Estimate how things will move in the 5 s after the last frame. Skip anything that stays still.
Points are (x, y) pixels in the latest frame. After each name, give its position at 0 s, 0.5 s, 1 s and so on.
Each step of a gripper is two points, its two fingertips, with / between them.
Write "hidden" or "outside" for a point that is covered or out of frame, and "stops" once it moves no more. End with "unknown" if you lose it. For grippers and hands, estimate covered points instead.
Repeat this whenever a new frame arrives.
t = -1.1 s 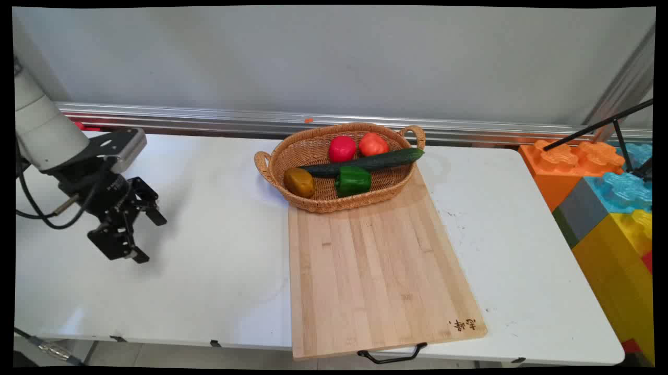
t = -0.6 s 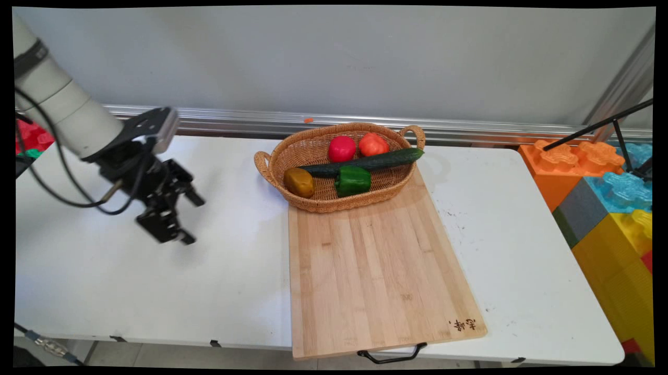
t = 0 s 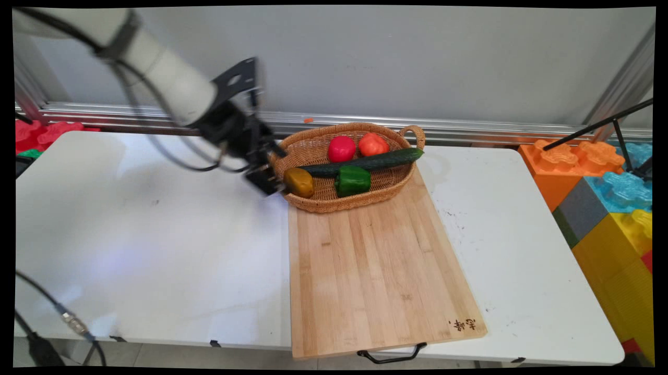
long green cucumber: (363, 164) (363, 164) (363, 164) (363, 164) (364, 162) (367, 171) (371, 193) (375, 215) (373, 251) (373, 283) (376, 296)
black robot gripper: (286, 192)/(284, 154) (348, 164)/(340, 130) (375, 166)/(365, 135) (381, 174)/(373, 146) (386, 170)/(379, 149) (394, 175)/(388, 157) (406, 195)/(400, 176) (419, 215)/(412, 194) (420, 250)/(413, 229) (419, 279)/(412, 260) (420, 289)/(413, 272)

